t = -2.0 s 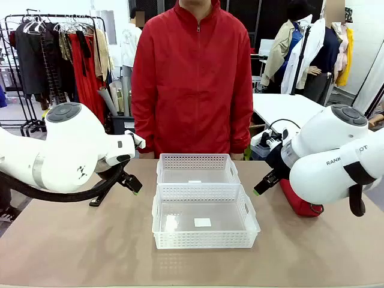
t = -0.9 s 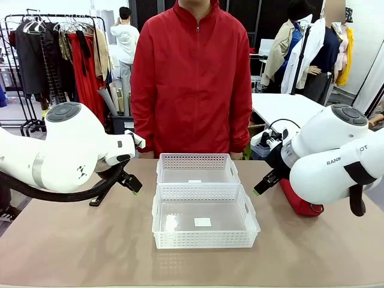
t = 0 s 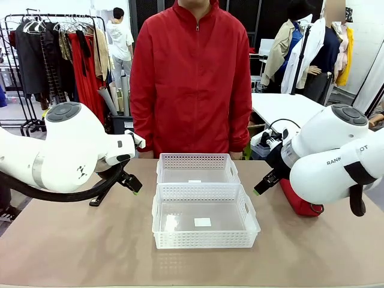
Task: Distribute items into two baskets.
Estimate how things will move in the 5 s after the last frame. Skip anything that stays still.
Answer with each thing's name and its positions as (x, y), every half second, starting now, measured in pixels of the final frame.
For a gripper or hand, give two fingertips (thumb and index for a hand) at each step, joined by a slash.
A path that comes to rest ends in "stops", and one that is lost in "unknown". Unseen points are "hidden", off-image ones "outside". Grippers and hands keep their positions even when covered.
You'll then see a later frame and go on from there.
robot's left gripper: (137, 193)/(117, 181) (137, 193)/(118, 181) (139, 183)/(121, 171) (130, 174)/(113, 163) (133, 176)/(115, 164) (131, 175)/(115, 165) (119, 159)/(106, 152) (113, 132)/(99, 127) (110, 119)/(98, 118) (79, 84)/(78, 89) (65, 82)/(69, 88)
robot's right gripper: (273, 180)/(256, 193) (274, 180)/(256, 193) (284, 172)/(264, 186) (282, 175)/(261, 190) (284, 174)/(263, 189) (279, 169)/(257, 179) (268, 155)/(246, 154) (276, 144)/(255, 137) (271, 140)/(251, 131) (260, 106)/(249, 83) (265, 103)/(255, 78)

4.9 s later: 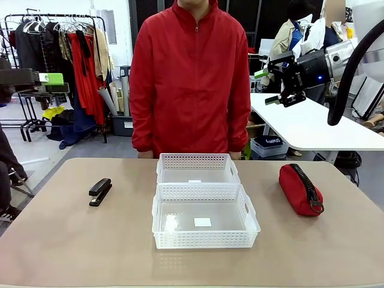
hand on the right: (229, 164)/(233, 170) (229, 164)/(233, 170) (229, 164)/(233, 170) (230, 164)/(234, 171) (231, 164)/(235, 171) (232, 165)/(236, 171) (233, 165)/(237, 172) (233, 166)/(238, 172) (233, 166)/(238, 172) (233, 166)/(238, 172) (233, 153)/(237, 161)
robot's left gripper: (63, 81)/(68, 87) (63, 80)/(69, 87) (22, 48)/(45, 58) (23, 47)/(46, 58) (26, 54)/(50, 66) (56, 74)/(75, 97) (82, 54)/(95, 85) (86, 62)/(96, 92) (105, 64)/(109, 96) (106, 55)/(110, 88) (107, 57)/(111, 91)
robot's right gripper: (265, 102)/(255, 77) (263, 102)/(254, 76) (263, 91)/(260, 61) (264, 94)/(261, 65) (264, 94)/(261, 65) (265, 91)/(262, 62) (271, 84)/(273, 55) (272, 86)/(274, 57) (275, 91)/(279, 62) stops

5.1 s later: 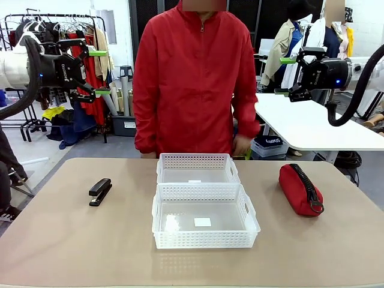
hand on the right: (233, 150)/(236, 158) (244, 147)/(254, 157) (255, 144)/(271, 156) (263, 142)/(284, 156) (261, 143)/(282, 157) (259, 144)/(281, 158) (257, 144)/(279, 158) (256, 144)/(278, 158) (254, 144)/(277, 158) stops
robot's right gripper: (275, 91)/(280, 63) (275, 91)/(280, 63) (275, 91)/(280, 63) (275, 91)/(280, 63) (276, 99)/(278, 70) (296, 106)/(279, 83) (309, 122)/(285, 106) (309, 121)/(286, 105) (321, 144)/(294, 137) (323, 159)/(295, 159) (321, 170)/(294, 168)

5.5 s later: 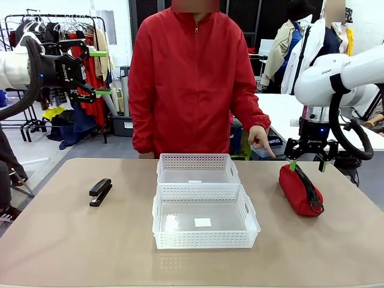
red zippered pouch: (301, 190) (301, 190) (301, 190) (301, 189) (303, 179) (305, 169) (308, 154) (314, 121) (311, 101) stops
hand on the right: (251, 144)/(275, 158) (251, 144)/(275, 159) (251, 145)/(274, 159) (251, 146)/(274, 160) (250, 145)/(273, 159) (249, 144)/(272, 159) (248, 144)/(271, 158) (245, 143)/(248, 151) (231, 158)/(233, 164) stops
robot's right gripper: (321, 172)/(293, 170) (320, 180)/(293, 178) (318, 184)/(292, 183) (313, 184)/(295, 184) (306, 185)/(302, 185) (307, 176)/(304, 176) (314, 148)/(310, 148) (319, 116)/(316, 116) (318, 94)/(314, 94) stops

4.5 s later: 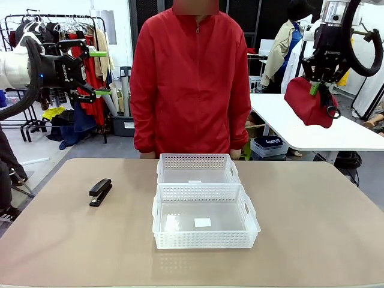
red zippered pouch: (311, 102) (311, 102) (311, 102) (311, 102) (311, 102) (311, 102) (307, 101) (288, 93) (264, 86) (240, 91) (228, 96)
hand on the left: (154, 164)/(149, 172) (154, 164)/(149, 172) (155, 164)/(150, 172) (156, 164)/(152, 171) (156, 163)/(151, 170) (158, 163)/(153, 170) (160, 163)/(155, 170) (159, 163)/(155, 170) (160, 160)/(155, 167) (166, 141)/(159, 139) (176, 93)/(165, 69)
hand on the right: (231, 160)/(235, 167) (231, 159)/(235, 165) (232, 152)/(236, 159) (233, 131)/(238, 142) (229, 141)/(235, 156) (227, 142)/(233, 158) (226, 143)/(230, 160) (226, 143)/(230, 161) (226, 144)/(231, 162) (229, 144)/(233, 159) (229, 147)/(232, 157)
robot's right gripper: (317, 95)/(314, 94) (317, 95)/(314, 94) (317, 95)/(314, 94) (317, 95)/(314, 94) (317, 95)/(314, 94) (317, 95)/(314, 94) (317, 95)/(313, 94) (296, 86)/(294, 86) (273, 81)/(272, 81) (247, 85)/(247, 87) (234, 89)/(234, 91)

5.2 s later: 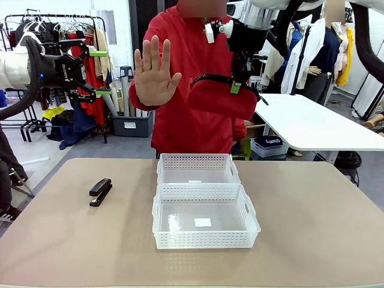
red zippered pouch: (223, 97) (223, 98) (223, 98) (223, 98) (223, 98) (223, 98) (223, 98) (223, 98) (217, 114) (209, 134) (202, 150)
hand on the left: (179, 74)/(167, 41) (179, 74)/(165, 41) (181, 71)/(167, 38) (175, 74)/(162, 43) (170, 110)/(161, 104) (170, 156)/(169, 180) (168, 153)/(166, 175) (170, 149)/(169, 172) (171, 149)/(170, 173) stops
robot's right gripper: (233, 90)/(234, 92) (233, 92)/(234, 93) (233, 92)/(234, 93) (233, 92)/(234, 93) (233, 92)/(234, 93) (233, 92)/(234, 93) (233, 92)/(234, 93) (233, 92)/(234, 93) (231, 96)/(232, 98) (224, 117)/(225, 119) (213, 149)/(215, 151)

